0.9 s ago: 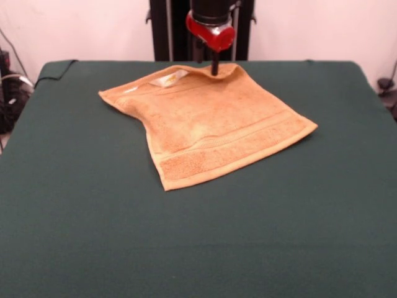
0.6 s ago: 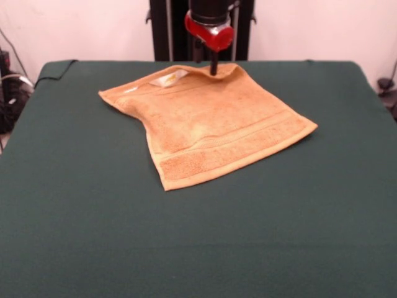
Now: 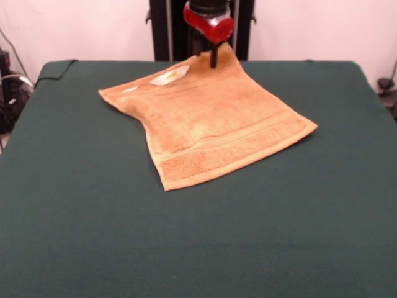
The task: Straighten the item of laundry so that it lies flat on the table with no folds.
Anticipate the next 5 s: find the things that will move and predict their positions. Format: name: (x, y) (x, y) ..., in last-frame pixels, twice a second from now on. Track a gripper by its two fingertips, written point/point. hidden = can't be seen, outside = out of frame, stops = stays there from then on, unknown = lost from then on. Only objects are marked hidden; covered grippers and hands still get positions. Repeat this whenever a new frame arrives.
gripper: (213, 64)/(202, 55) (229, 27)/(216, 17) (221, 24)/(207, 14) (201, 51)/(188, 41) (184, 75)/(172, 64) (177, 86)/(166, 75) (163, 92)/(151, 81) (156, 103)/(144, 91) (163, 120)/(151, 108) (178, 135)/(165, 123) (185, 150)/(172, 138)

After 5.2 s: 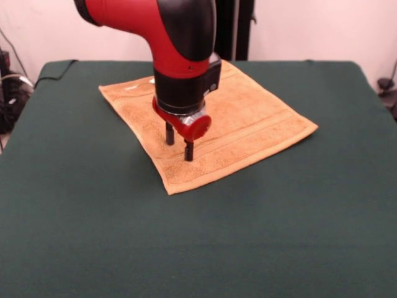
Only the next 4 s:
gripper: (186, 161)/(173, 148) (186, 162)/(173, 148) (186, 162)/(173, 148) (186, 162)/(173, 149) (186, 162)/(173, 149) (186, 163)/(173, 149) (185, 159)/(172, 145) (183, 124)/(168, 110) (188, 67)/(171, 54)

